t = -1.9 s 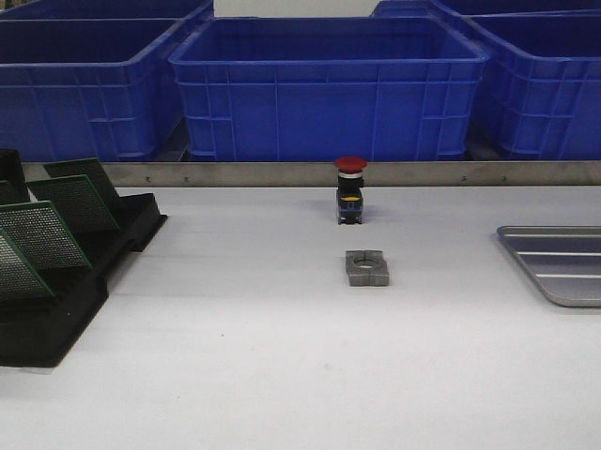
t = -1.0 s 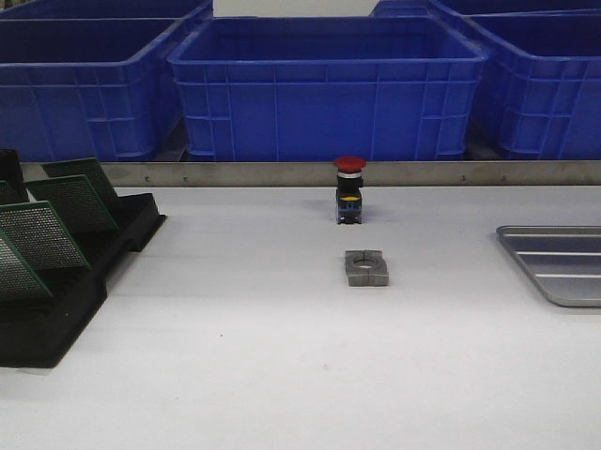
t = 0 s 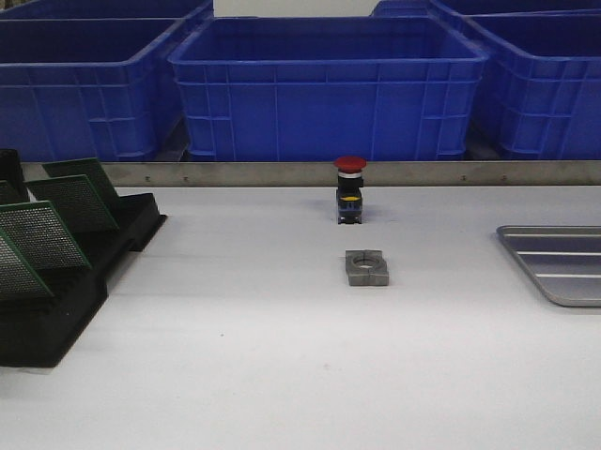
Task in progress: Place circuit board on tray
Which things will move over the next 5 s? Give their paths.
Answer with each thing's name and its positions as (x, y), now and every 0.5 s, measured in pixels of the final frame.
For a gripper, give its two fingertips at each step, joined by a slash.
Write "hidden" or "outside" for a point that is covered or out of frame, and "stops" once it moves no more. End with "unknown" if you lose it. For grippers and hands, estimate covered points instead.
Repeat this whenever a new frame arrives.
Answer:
green perforated circuit board: hidden hidden hidden hidden hidden hidden hidden (87, 190) (191, 308) stops
robot's left gripper: outside outside outside outside outside outside outside (111, 166)/(111, 167) (219, 280)/(220, 281) stops

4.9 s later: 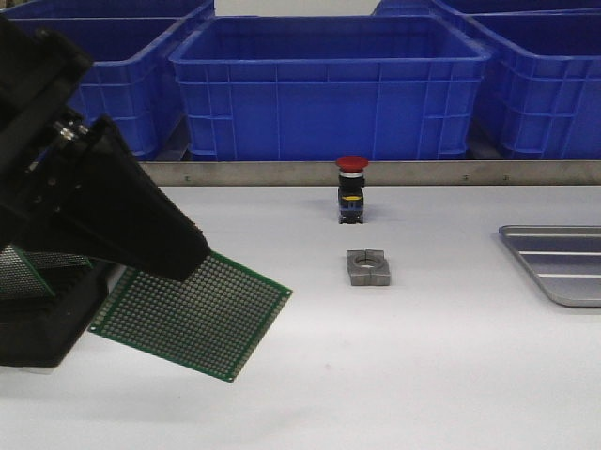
green perforated circuit board: (192, 310) (193, 310) (191, 311) (190, 311) (212, 300) (325, 245) (438, 189) (558, 203) (558, 232) (558, 250) (558, 257)
robot's left gripper: (220, 279)/(220, 280) (221, 280)/(221, 281) (221, 279)/(222, 280) (222, 278)/(223, 279) (221, 278)/(221, 280) (216, 251)/(233, 300) (203, 192)/(225, 240) (203, 191)/(225, 240) (203, 191)/(225, 240) (192, 165)/(218, 210) (11, 126)/(1, 199)
robot's right gripper: outside (488, 237)/(532, 215) (295, 362)/(334, 296) (213, 340)/(259, 287) (224, 338)/(237, 321) (236, 333)/(237, 332) (459, 224)/(460, 224) outside (585, 257)/(596, 261) (575, 220)/outside outside

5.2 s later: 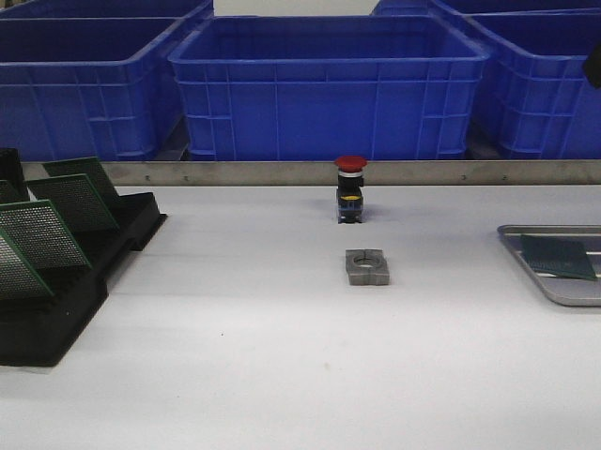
green perforated circuit board: (8, 266) (8, 266) (8, 266) (8, 264) (13, 207) (72, 159) (153, 170) (184, 207) (257, 198) (421, 147) (543, 186)
robot's left gripper: outside (12, 208)/(3, 259) (33, 256)/(25, 304) (31, 279)/(30, 284) (1, 202)/(1, 203) (118, 165)/(118, 167) (229, 214)/(229, 215) (250, 221)/(250, 223) (249, 191)/(255, 237) (235, 90)/(263, 157) (234, 85)/(265, 149)
robot's right gripper: outside outside outside outside outside (470, 46)/(504, 40) (332, 208)/(352, 157) (228, 286)/(260, 227) (236, 257)/(236, 256) (426, 184)/(427, 184) outside

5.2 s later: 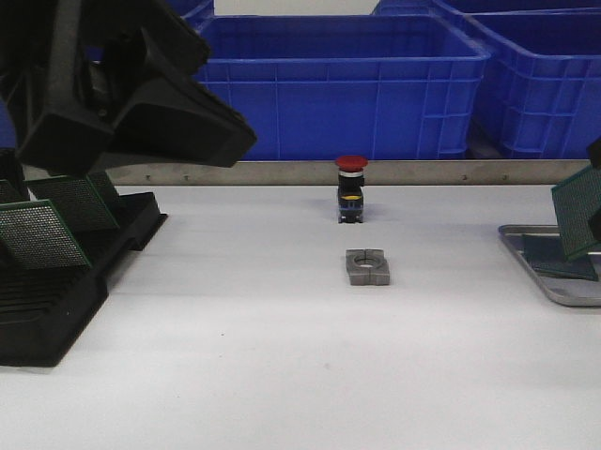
green perforated circuit board: (588, 210) (572, 251) (566, 258) stops
robot's left gripper: (234, 85)/(267, 147) (234, 83)/(267, 144) outside outside outside outside outside outside outside outside outside

